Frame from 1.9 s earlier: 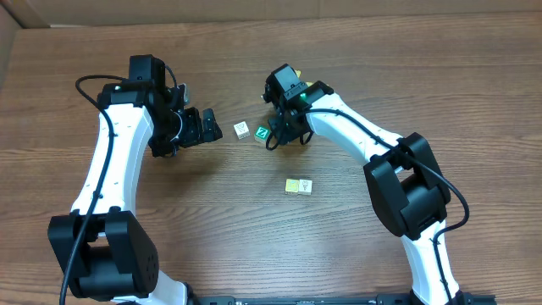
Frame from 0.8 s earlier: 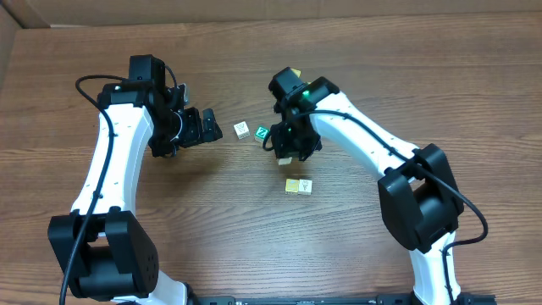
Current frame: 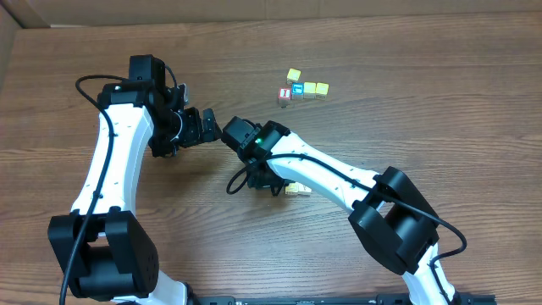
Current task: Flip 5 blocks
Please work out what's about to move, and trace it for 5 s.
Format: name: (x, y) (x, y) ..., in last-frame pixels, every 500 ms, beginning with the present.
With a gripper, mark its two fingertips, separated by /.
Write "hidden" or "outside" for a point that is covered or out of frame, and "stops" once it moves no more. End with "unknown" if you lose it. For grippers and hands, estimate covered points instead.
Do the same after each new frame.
robot's right gripper: (267, 180)/(277, 179) (264, 179)/(281, 178) (262, 168)/(267, 167) (270, 174)/(273, 174) (268, 173)/(271, 173) (265, 174)/(267, 174) (267, 177)/(269, 177) (260, 185)/(261, 184) (267, 183)/(268, 182) stops

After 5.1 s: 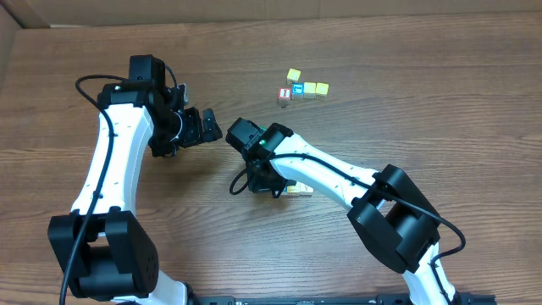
robot's left gripper: (180, 146)/(217, 135) (180, 146)/(217, 135) (180, 146)/(217, 135) (180, 146)/(217, 135) (179, 137)/(217, 126) (219, 119)/(254, 112) (259, 129)/(282, 131) (255, 128)/(275, 130) (259, 122)/(278, 127) (257, 126)/(276, 131) (258, 133)/(274, 137)
robot's right gripper: (269, 185)/(271, 185) (273, 189)/(275, 189) (264, 184)/(267, 184) (304, 130)/(316, 133) (391, 106)/(422, 126) (415, 95)/(446, 120) stops

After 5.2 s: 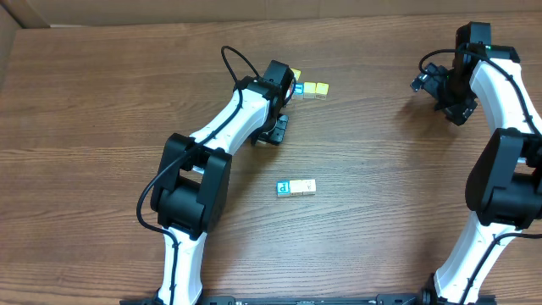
green Z letter block: (263, 134) (263, 134) (263, 134) (262, 135) (262, 137) (261, 138) (261, 138) hidden hidden hidden (258, 145)
robot's left gripper: (257, 134)/(274, 138) (253, 125)/(269, 129) (257, 127)/(271, 131) (256, 133)/(270, 137) (258, 135)/(267, 138) (253, 139)/(263, 141) (254, 131)/(269, 133) (255, 133)/(269, 135) (255, 136)/(267, 139) (256, 134)/(269, 136) (257, 143)/(263, 144)

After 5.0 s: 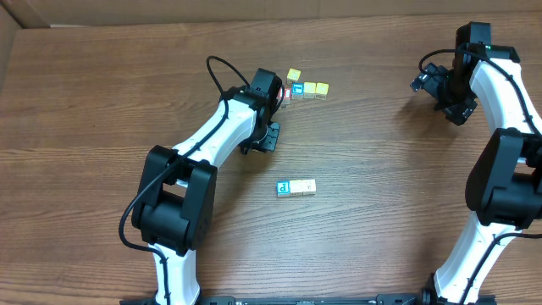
green Z letter block: (258, 145) (254, 154) (257, 170) (264, 181) (263, 182) (262, 180) (262, 181) (263, 184) stops
robot's left gripper: (257, 143)/(263, 144) (249, 155)/(256, 156) (256, 168)/(262, 168) (260, 183)/(265, 183) (257, 183)/(267, 182) (256, 171)/(268, 170) (255, 162)/(255, 162) (259, 177)/(260, 177) (262, 177)/(262, 177) (249, 173)/(249, 173) (252, 176)/(252, 176)

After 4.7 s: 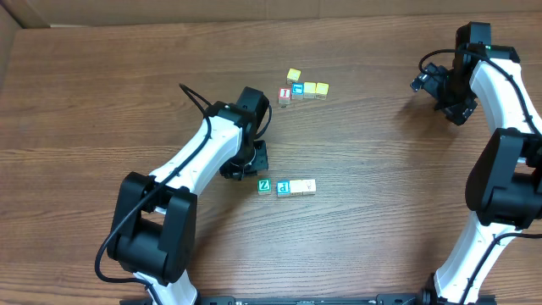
robot's left gripper: (250, 175)/(250, 175) (257, 179)/(257, 179) (258, 179)/(259, 179) (249, 182)/(250, 182) (258, 189)/(258, 189) (260, 190)/(260, 190) (259, 178)/(259, 178) (264, 167)/(264, 167) (267, 166)/(267, 166) (267, 174)/(267, 174) (268, 175)/(268, 175)

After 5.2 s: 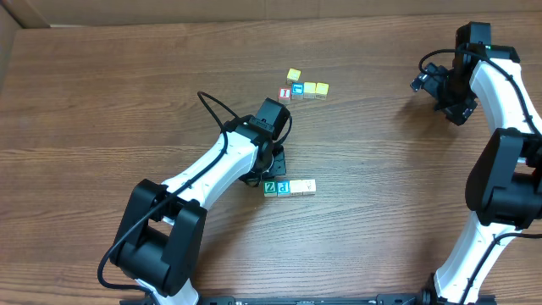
robot's left gripper: (269, 174)/(269, 174) (268, 178)/(269, 178) (269, 181)/(269, 181) (260, 174)/(261, 174) (252, 184)/(252, 184) (259, 188)/(259, 188) (260, 184)/(261, 184) (250, 164)/(252, 164) (222, 114)/(243, 109) (231, 127)/(246, 123) (240, 130)/(250, 128)

